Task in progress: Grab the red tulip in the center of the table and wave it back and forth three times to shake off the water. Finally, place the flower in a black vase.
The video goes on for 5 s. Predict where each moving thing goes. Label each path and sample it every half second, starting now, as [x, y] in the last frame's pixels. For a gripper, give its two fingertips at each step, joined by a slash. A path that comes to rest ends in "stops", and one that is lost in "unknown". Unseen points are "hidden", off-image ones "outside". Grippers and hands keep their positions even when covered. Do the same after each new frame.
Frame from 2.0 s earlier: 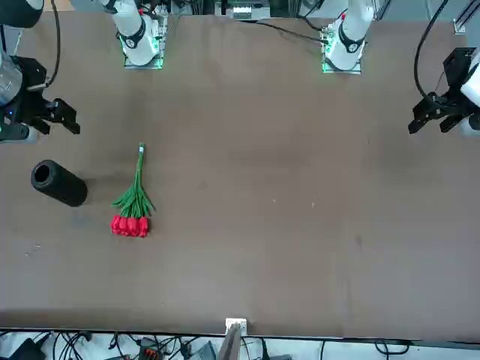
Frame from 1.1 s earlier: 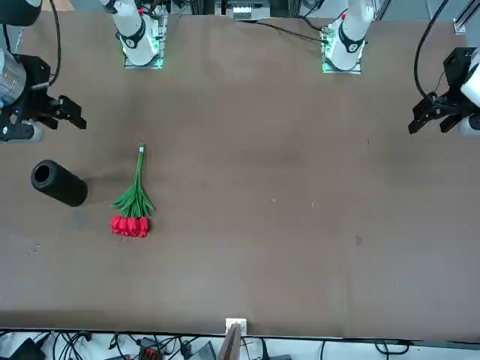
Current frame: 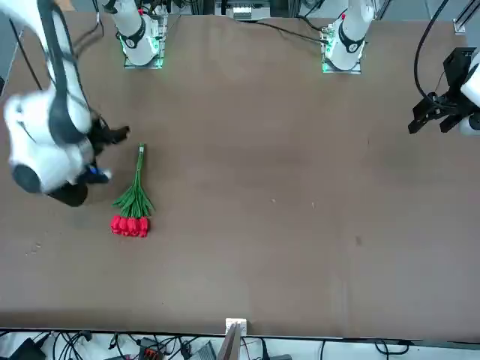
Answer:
red tulip bouquet: [133, 201] [133, 201] [133, 201] [133, 201] [133, 201] [131, 201] [130, 204] [119, 215] [89, 220] [41, 213] [12, 202]
left gripper: [128, 130]/[113, 139] [145, 164]/[130, 169] [147, 172]/[132, 174] [146, 174]/[133, 175] [144, 175]/[135, 175] [141, 176]/[134, 176] [139, 179]/[133, 178] [133, 186]/[126, 185] [113, 184]/[105, 182] [77, 178]/[70, 174] [47, 189]/[41, 181]

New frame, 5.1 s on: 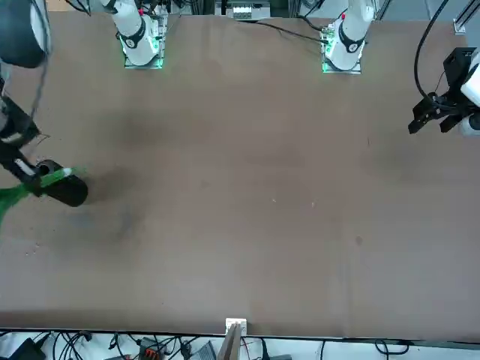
red tulip bouquet: [6, 200] [4, 194] [1, 188] [36, 185] [43, 175] [3, 177] [8, 170] [35, 165] [31, 166] [4, 166] [1, 158]
left gripper: [40, 193]/[35, 184] [21, 195]/[17, 185] [2, 196]/[0, 187] [90, 178]/[86, 166] [87, 171]/[86, 158] [7, 188]/[7, 174] outside [109, 157]/[109, 143] [83, 162]/[83, 148] [44, 169]/[44, 155] outside

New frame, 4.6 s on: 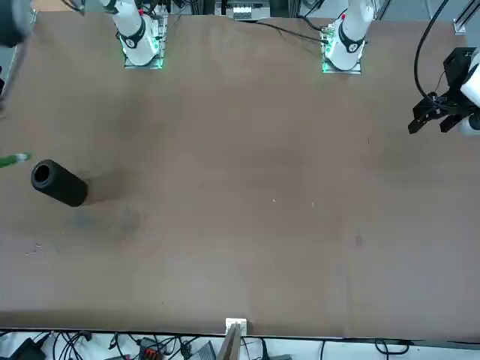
red tulip bouquet: [3, 161] [1, 157] [3, 166] [47, 143] [22, 148] [3, 151] [2, 151] [3, 162] [3, 169] [3, 173] [3, 173]
left gripper: outside outside [35, 164]/[32, 150] [107, 140]/[107, 126] [62, 150]/[63, 137] [28, 157]/[29, 145] outside outside [5, 177]/[7, 168] [19, 183]/[20, 172] [33, 180]/[23, 171]

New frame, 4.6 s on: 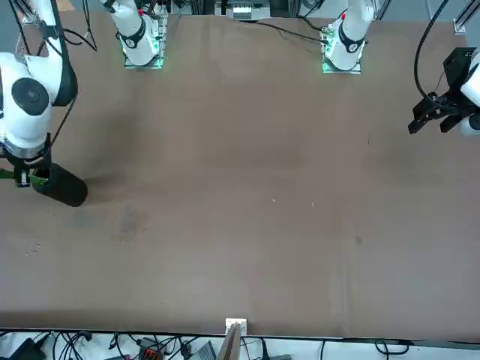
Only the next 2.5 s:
left gripper: [23, 184]/[24, 174] [36, 178]/[23, 170] [49, 171]/[22, 167] [62, 165]/[20, 164] [72, 152]/[45, 147] [77, 146]/[57, 139]

